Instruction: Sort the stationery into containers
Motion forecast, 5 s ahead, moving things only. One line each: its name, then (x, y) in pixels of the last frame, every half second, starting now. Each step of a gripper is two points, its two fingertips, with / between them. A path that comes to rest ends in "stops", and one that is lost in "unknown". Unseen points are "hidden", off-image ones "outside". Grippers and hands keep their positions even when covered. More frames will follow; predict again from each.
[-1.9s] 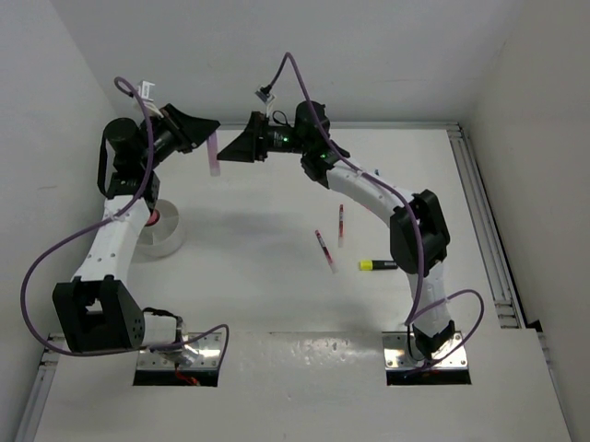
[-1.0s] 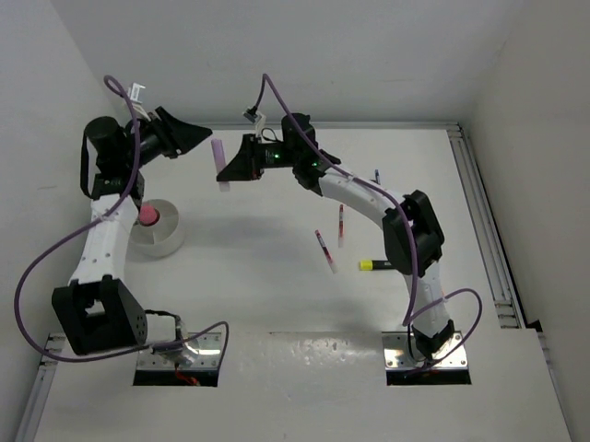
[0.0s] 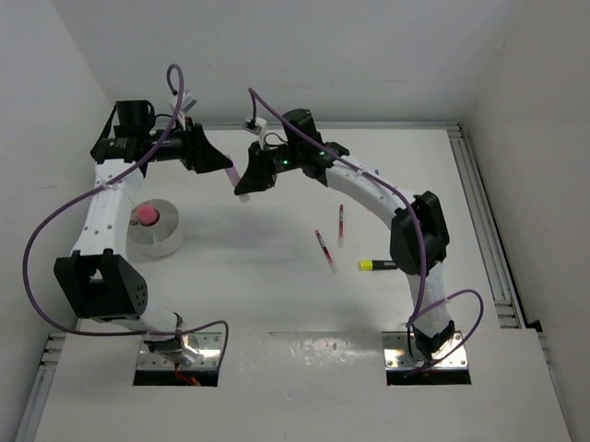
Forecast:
pastel purple highlighter: (236, 180) (233, 185) (168, 183) (163, 191) (160, 200) (159, 206) stops
orange highlighter with clear cap: hidden hidden hidden hidden hidden (431, 278) (431, 278) (431, 278) (431, 278) (430, 276) (421, 247)
robot's left gripper: (223, 156)/(231, 162) (226, 163)/(228, 165) (158, 163)/(164, 164) (137, 172)/(143, 171) (143, 181)/(148, 180) (138, 182)/(153, 178) (154, 133)/(173, 136) (180, 141)/(197, 147) (183, 142)/(200, 148) (184, 143)/(201, 149) (192, 146)/(208, 151)
robot's right gripper: (236, 190)/(237, 189) (233, 197)/(238, 187) (272, 174)/(285, 162) (293, 188)/(307, 177) (304, 183)/(319, 174) (322, 187)/(338, 181) (376, 201)/(386, 199) (406, 253)/(417, 246) (423, 274)/(438, 268) (425, 271)/(433, 268) (420, 245)/(425, 244)

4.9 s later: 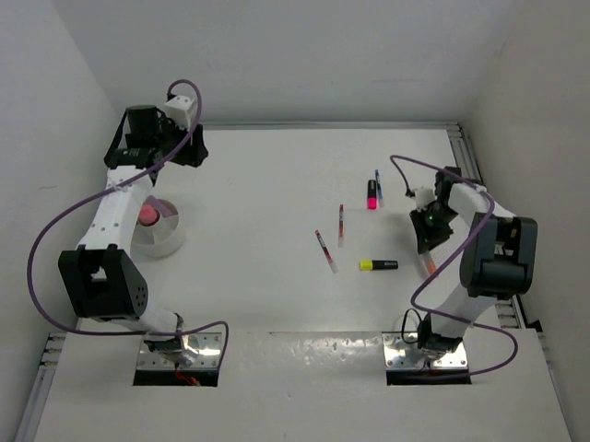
orange highlighter with clear cap: (428, 260) (368, 153) (318, 139) (316, 133) (311, 131) (306, 130) (304, 129) (279, 134) (216, 151) (173, 166) (209, 173)
robot's left gripper: (191, 146)/(207, 151) (229, 125)/(247, 141) (288, 150)/(297, 171) (285, 138)/(300, 148) (292, 136)/(305, 143) (294, 133)/(305, 138) (294, 134)/(300, 137) (265, 136)/(271, 138) (174, 128)/(180, 132) (157, 167)/(162, 170) (164, 173)/(168, 177)
robot's right gripper: (421, 251)/(426, 250) (367, 137)/(370, 138) (317, 127)/(318, 130) (319, 121)/(320, 125) (312, 117)/(313, 122) (310, 121)/(311, 127) (308, 122)/(308, 127) (326, 113)/(329, 140) (363, 141)/(369, 160) (357, 145)/(364, 163) (351, 150)/(357, 164)

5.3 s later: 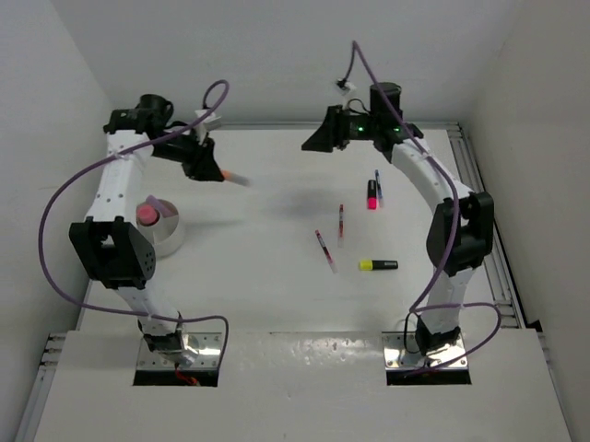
pastel purple highlighter: (159, 206) (159, 206) (159, 206) (159, 206) (159, 206) (159, 206) (159, 206) (159, 206) (159, 207) (144, 210) (135, 224)
orange highlighter with clear cap: (231, 177) (254, 179) (277, 181) (280, 169) (281, 156) (275, 152) (270, 151) (212, 172) (164, 199) (158, 198) (141, 196)
robot's left gripper: (221, 174)/(224, 178) (259, 184)/(260, 189) (269, 178)/(269, 183) (273, 168)/(274, 178) (247, 135)/(258, 144) (252, 125)/(259, 133) (260, 135)/(261, 137) (189, 137)/(193, 137) (152, 182)/(157, 182) (148, 185)/(152, 185) (134, 179)/(139, 179)
robot's right gripper: (304, 146)/(310, 143) (295, 180)/(298, 163) (289, 191)/(289, 172) (284, 188)/(284, 186) (278, 166)/(279, 165) (269, 161)/(269, 160) (263, 161)/(264, 159) (274, 166)/(282, 157) (301, 180)/(311, 173) (305, 185)/(316, 176) (306, 187)/(317, 178)

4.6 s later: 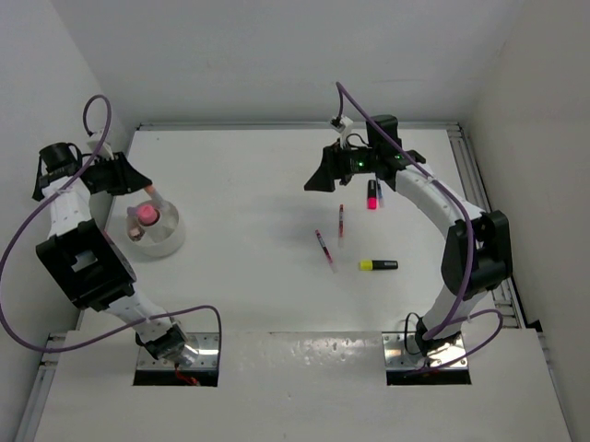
pastel purple highlighter: (140, 211) (133, 229) (140, 238) (138, 236) stops
orange highlighter with clear cap: (156, 197) (136, 195) (125, 221) (125, 220) (128, 221) (131, 228) stops
black highlighter with yellow cap: (378, 265) (378, 265) (378, 265) (378, 265) (378, 265) (378, 265) (378, 265) (378, 265) (378, 265) (378, 264) (333, 193)
robot's left gripper: (144, 181)/(149, 181) (122, 183)/(127, 182) (112, 207)/(117, 206) (116, 213)/(122, 212) (111, 206)/(123, 205) (114, 200)/(129, 197) (124, 122)/(156, 131) (183, 149)/(207, 171) (189, 162)/(212, 181) (169, 162)/(196, 174) (193, 165)/(213, 173)
robot's right gripper: (306, 186)/(316, 177) (307, 187)/(317, 179) (307, 188)/(318, 180) (310, 187)/(320, 179) (310, 188)/(320, 180) (309, 189)/(319, 181) (331, 194)/(343, 189) (369, 247)/(381, 236) (384, 271)/(389, 254) (382, 267)/(382, 261) (331, 192)/(333, 187)

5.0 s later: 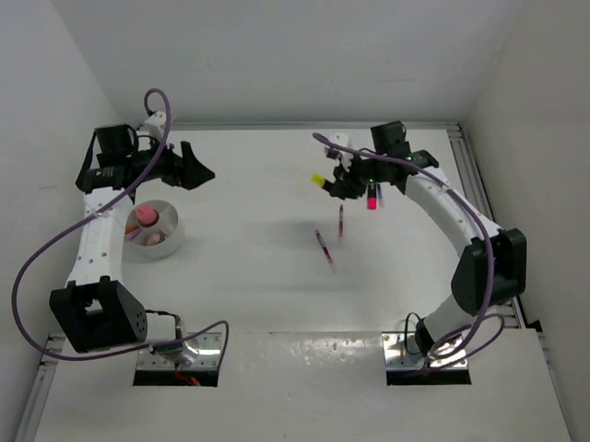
black highlighter with yellow cap: (328, 186) (266, 183) (254, 180) (205, 180) (151, 180) (139, 189) (151, 200) (160, 207) stops
robot's left gripper: (193, 165)/(214, 173) (223, 165)/(238, 165) (232, 167)/(244, 166) (228, 164)/(230, 164) (123, 162)/(127, 161) (126, 180)/(130, 178) (138, 189)/(142, 187) (130, 185)/(143, 178) (116, 141)/(139, 139) (122, 139)/(148, 140) (123, 141)/(149, 142)
robot's right gripper: (331, 192)/(332, 187) (270, 189)/(272, 185) (254, 181)/(257, 177) (248, 189)/(260, 170) (285, 192)/(302, 176) (301, 193)/(318, 179) (307, 192)/(325, 180) (316, 190)/(334, 179) (362, 181)/(372, 179) (367, 199)/(375, 199) (364, 196)/(375, 195)

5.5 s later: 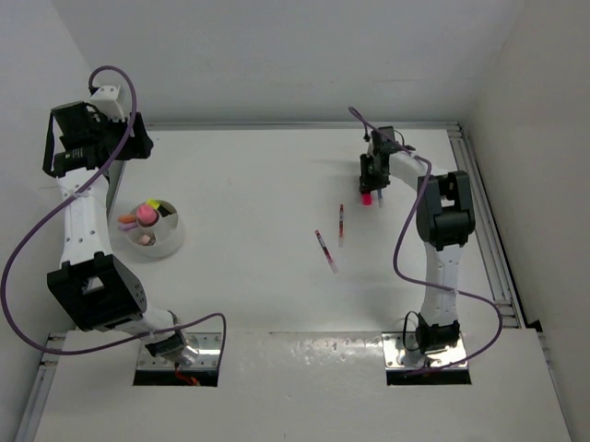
black highlighter with pink cap: (366, 191) (325, 146) (288, 122) (285, 124) (281, 126) (267, 125) (224, 123) (187, 137) (195, 168) (224, 180) (239, 176)
robot's left gripper: (125, 141)/(151, 142) (180, 138)/(200, 142) (255, 138)/(271, 141) (261, 133)/(276, 133) (263, 133)/(274, 132) (269, 134)/(275, 134) (238, 135)/(241, 135) (164, 162)/(168, 165) (162, 176)/(164, 181) (219, 181)/(219, 186) (232, 173)/(232, 178)
robot's right gripper: (364, 189)/(370, 189) (326, 150)/(330, 152) (289, 117)/(291, 122) (284, 118)/(286, 123) (281, 122)/(283, 127) (280, 122)/(283, 128) (282, 118)/(293, 140) (312, 138)/(323, 147) (285, 165)/(295, 158) (245, 179)/(249, 155) (247, 182)/(248, 174)

